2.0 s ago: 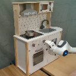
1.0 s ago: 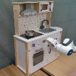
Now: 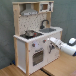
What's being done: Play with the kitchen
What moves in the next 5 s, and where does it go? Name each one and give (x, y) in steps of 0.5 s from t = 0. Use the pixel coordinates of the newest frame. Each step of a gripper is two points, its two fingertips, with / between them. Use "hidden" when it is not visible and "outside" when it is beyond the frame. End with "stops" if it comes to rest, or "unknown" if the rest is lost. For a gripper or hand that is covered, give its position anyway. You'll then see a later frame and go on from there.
gripper: (48, 39)/(50, 43) (49, 40)/(52, 42) (50, 40)/(53, 42) (49, 41)/(53, 41) (49, 41)/(53, 40) (48, 43)/(53, 41) (46, 44)/(51, 41) (44, 43)/(48, 40) (41, 43)/(45, 40) (39, 44)/(43, 41) (36, 43)/(40, 41)

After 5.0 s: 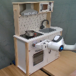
gripper: (36, 43)/(40, 41) (33, 46)/(37, 43) (31, 46)/(36, 44) (32, 45)/(35, 44) (33, 45)/(33, 45) stops

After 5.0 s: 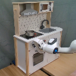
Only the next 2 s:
gripper: (33, 45)/(33, 45) (33, 45)/(33, 45) (32, 43)/(34, 48) (33, 43)/(35, 49) (36, 42)/(37, 47)

